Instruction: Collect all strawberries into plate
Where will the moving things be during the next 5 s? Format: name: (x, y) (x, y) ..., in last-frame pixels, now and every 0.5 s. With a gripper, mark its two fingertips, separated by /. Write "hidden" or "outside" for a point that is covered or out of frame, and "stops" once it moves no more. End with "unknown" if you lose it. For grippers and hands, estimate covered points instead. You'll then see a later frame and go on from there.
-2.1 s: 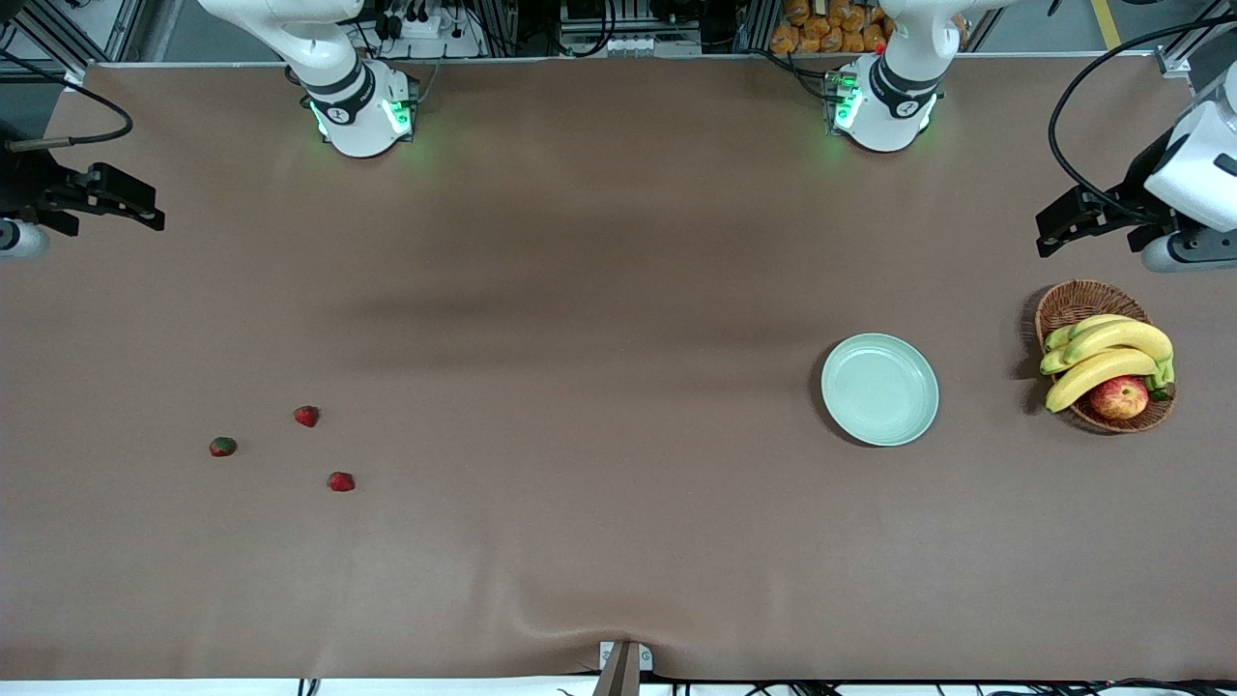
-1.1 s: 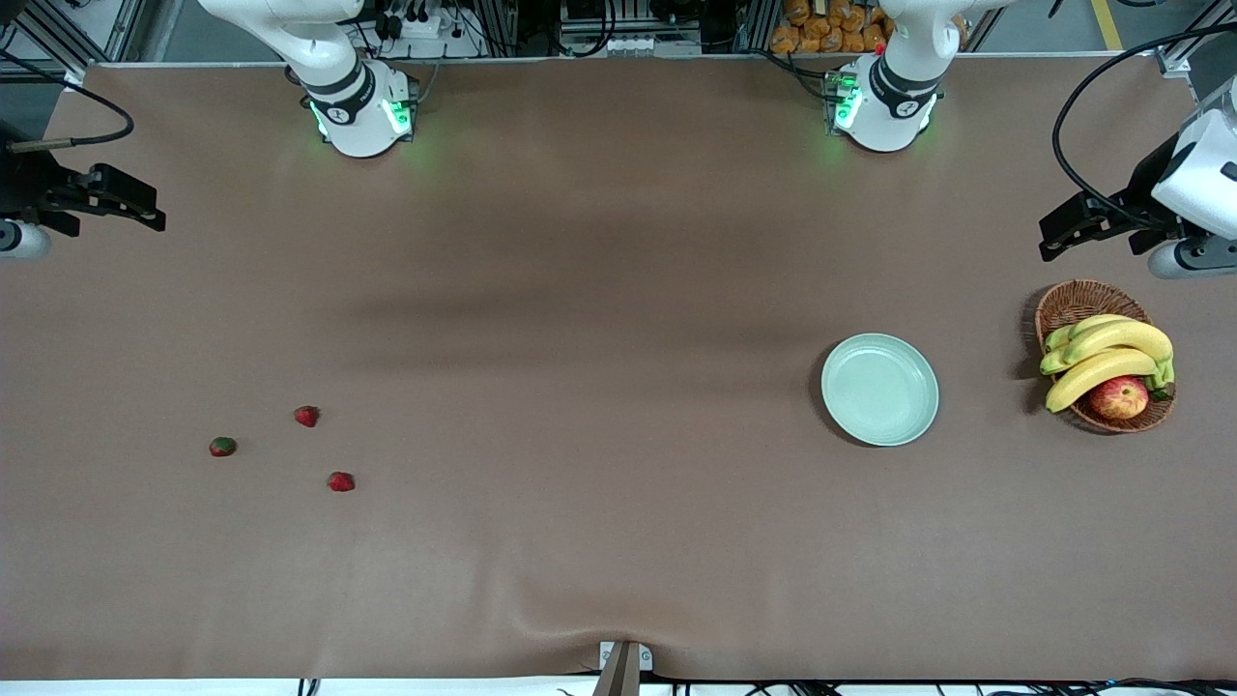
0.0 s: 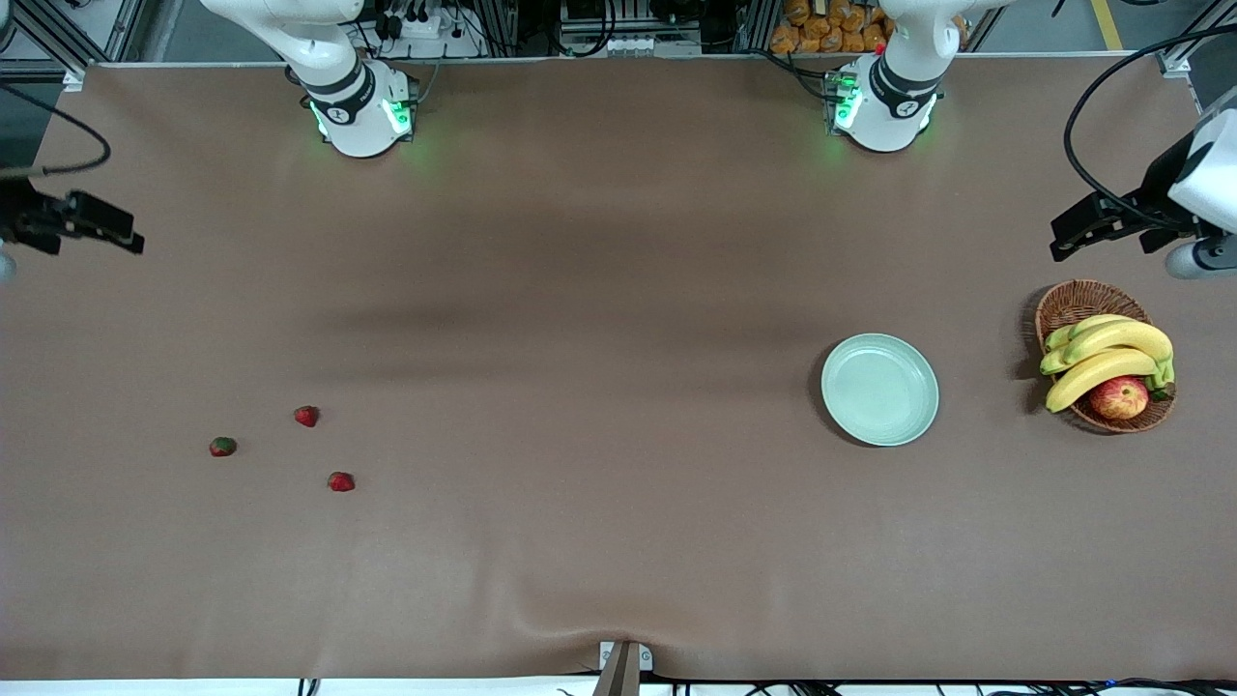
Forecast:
red strawberry: (307, 416) (307, 416) (307, 416) (307, 416) (307, 416) (307, 416) (307, 416) (308, 416) (320, 417) (357, 414) (386, 403)
robot's left gripper: (1057, 255)/(1140, 246) (1069, 255)/(1151, 244) (1068, 255)/(1149, 244) (1068, 255)/(1149, 244) (1074, 255)/(1155, 243) (1080, 256)/(1160, 243) (1073, 257)/(1153, 245) (1076, 258)/(1156, 246) (1078, 261)/(1157, 249) (1079, 269)/(1157, 256) (1073, 277)/(1151, 264)
robot's right gripper: (65, 251)/(142, 249) (158, 357)/(221, 355) (216, 416)/(272, 414) (250, 434)/(302, 424) (284, 425)/(332, 413) (282, 422)/(330, 411) (290, 418)/(324, 409) (299, 414)/(315, 410) (312, 417)/(329, 411) (349, 418)/(367, 409) (377, 407)/(395, 395)

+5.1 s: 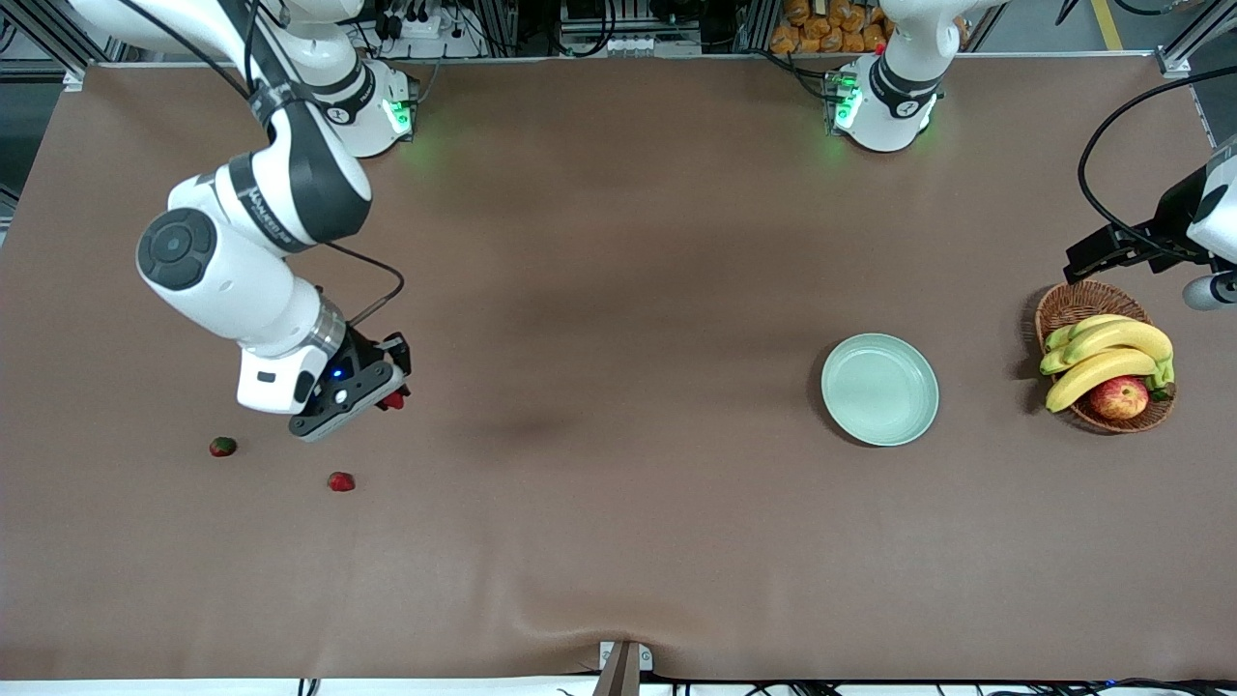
red strawberry: (392, 400) (463, 367) (540, 331) (581, 337) (615, 352) (642, 363) hidden (640, 363) stops
robot's left gripper: (1071, 278)/(1149, 266) (1064, 282)/(1140, 270) (1054, 292)/(1129, 281) (1044, 303)/(1116, 293) (1044, 308)/(1116, 297) (1043, 312)/(1114, 300) (1041, 314)/(1111, 303) (1001, 331)/(1069, 318) (875, 368)/(932, 345) (741, 390)/(789, 359) (668, 402)/(707, 365)
robot's right gripper: (385, 404)/(403, 391) (451, 376)/(468, 361) (530, 340)/(544, 324) (605, 355)/(615, 340) (632, 357)/(640, 343) (624, 374)/(644, 340) (568, 414)/(600, 371) (388, 480)/(437, 447) (304, 509)/(355, 479) (296, 515)/(341, 477) (304, 508)/(346, 469)

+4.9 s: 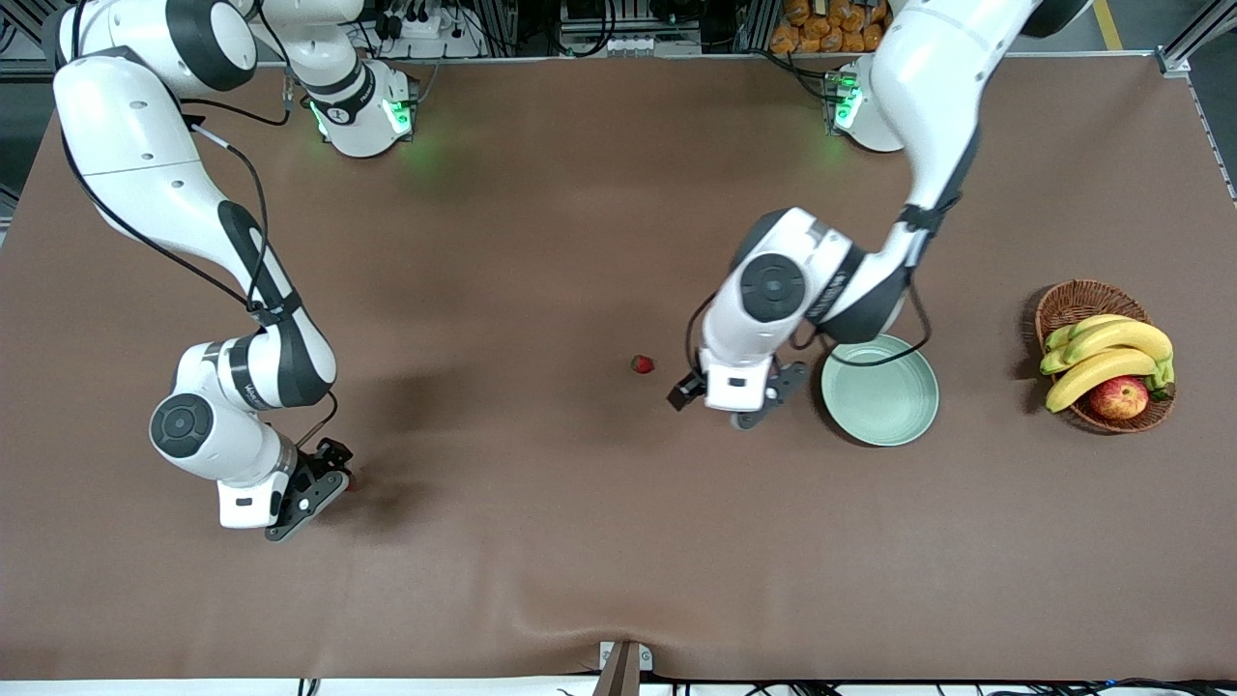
red strawberry: (640, 363) (640, 363) hidden hidden hidden hidden hidden (891, 400) (887, 395) hidden hidden
red strawberry: (340, 481) (340, 481) hidden hidden (346, 493) (390, 493) hidden hidden hidden hidden hidden
robot's left gripper: (682, 401)/(722, 365) (641, 397)/(671, 360) (631, 385)/(655, 349) (637, 381)/(653, 356) (650, 399)/(658, 385) (783, 440)/(790, 423) (869, 432)/(877, 417) (890, 413)/(897, 399) (892, 425)/(911, 389) (883, 424)/(913, 376) (770, 402)/(802, 355)
robot's right gripper: (301, 511)/(344, 472) (308, 505)/(349, 467) (313, 504)/(351, 467) (328, 493)/(342, 480) (333, 498)/(347, 485) (376, 502)/(391, 490) (490, 468)/(503, 455) (619, 381)/(632, 369) (653, 353)/(664, 341) (641, 368)/(661, 346) (563, 412)/(608, 379)

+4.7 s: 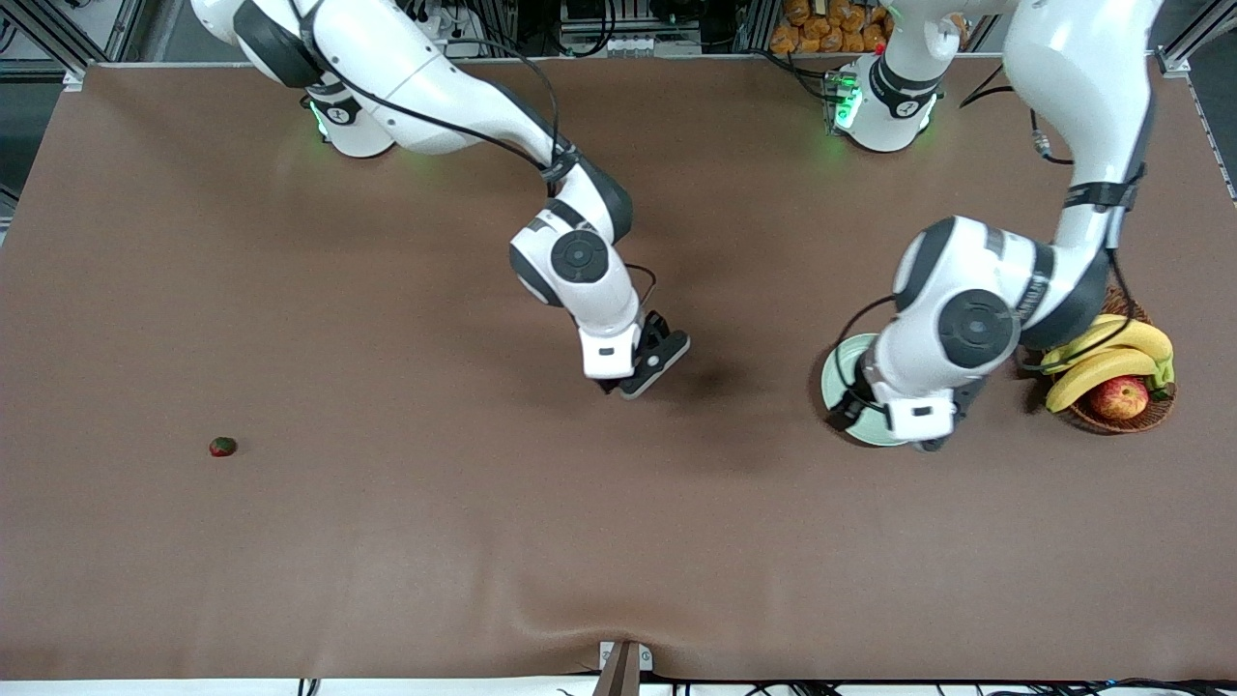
robot's left gripper: (837, 413)/(870, 367) (704, 406)/(733, 360) (643, 402)/(665, 359) (632, 381)/(651, 339) (649, 370)/(660, 344) (676, 384)/(685, 369) (797, 426)/(807, 410) (846, 396)/(857, 382) (857, 405)/(872, 385) (864, 416)/(895, 372) (786, 421)/(822, 378)
robot's right gripper: (623, 385)/(655, 355) (485, 443)/(536, 416) (301, 485)/(358, 478) (239, 443)/(290, 459) (231, 435)/(278, 461) (186, 424)/(229, 456) (167, 417)/(210, 448) (169, 426)/(204, 459) (193, 435)/(224, 467) (205, 436)/(231, 462) (216, 444)/(226, 453)

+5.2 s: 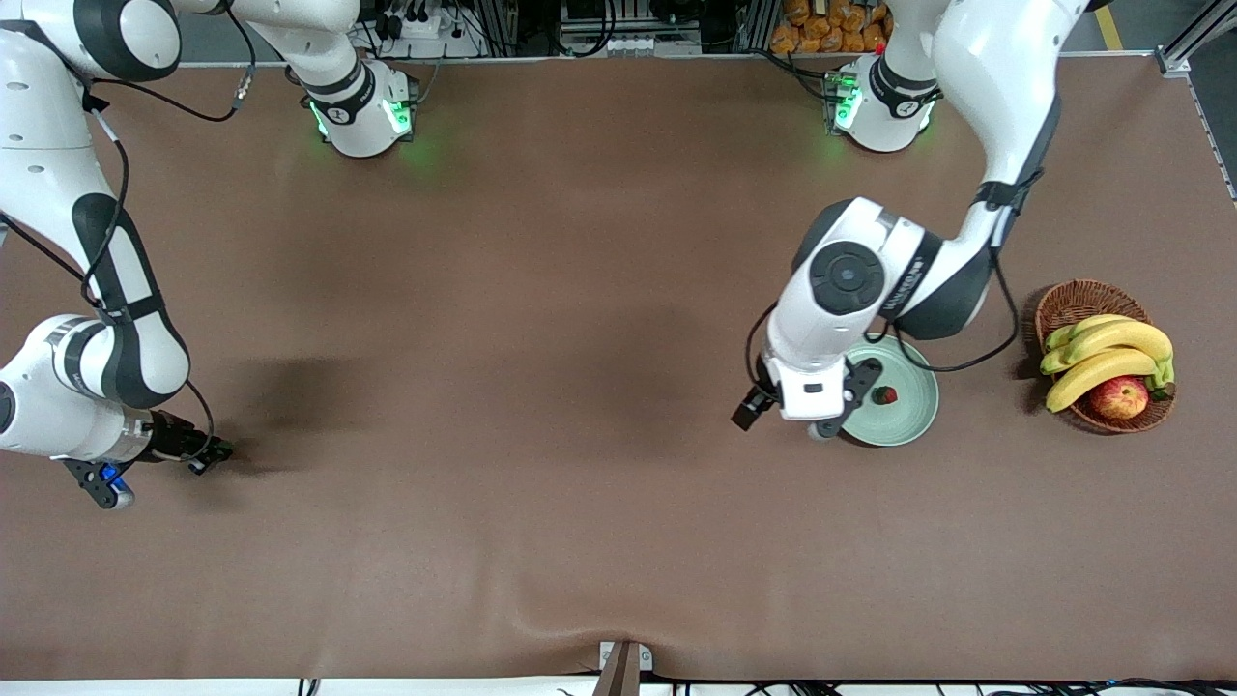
strawberry with green top: (222, 447) (330, 437) (438, 427) (524, 420) hidden hidden (649, 354) hidden hidden hidden hidden
robot's left gripper: (746, 420)/(782, 376) (730, 432)/(764, 388) (780, 460)/(810, 410) (790, 457)/(819, 407) (787, 451)/(817, 402) (776, 442)/(802, 391) (722, 408)/(752, 361) (649, 362)/(687, 327) (636, 363)/(670, 338) (636, 361)/(663, 341) (642, 369)/(655, 359)
robot's right gripper: (216, 444)/(226, 453) (233, 461)/(245, 468) (368, 462)/(381, 464) (544, 404)/(559, 399) (637, 355)/(650, 348) (635, 362)/(660, 348) (479, 401)/(536, 384) (233, 411)/(302, 404) (78, 309)/(154, 311) (47, 252)/(123, 256) (66, 239)/(135, 246)

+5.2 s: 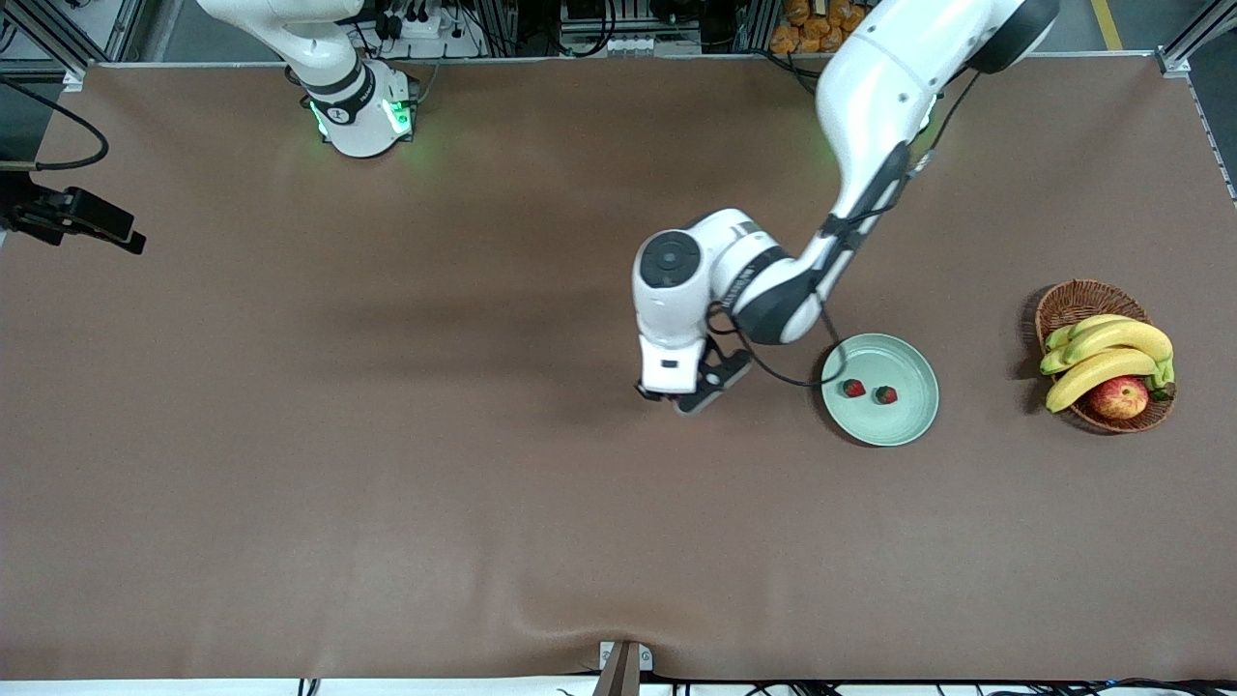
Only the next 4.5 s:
strawberry with green top: hidden (803, 421) (883, 415) stops
robot's left gripper: (667, 395)/(681, 383) (795, 431)/(810, 419) (888, 408)/(903, 398) (876, 413)/(894, 403) (882, 431)/(928, 404) (978, 405)/(1039, 375) (1033, 345)/(1107, 322) (1106, 268)/(1186, 258) (1051, 243)/(1130, 239) (1011, 240)/(1093, 240)
robot's right gripper: (66, 239)/(140, 247) (71, 242)/(143, 247) (66, 240)/(139, 245) (99, 229)/(174, 229) (104, 232)/(179, 232) (106, 233)/(181, 232) (109, 234)/(184, 234) (116, 235)/(191, 235) stops

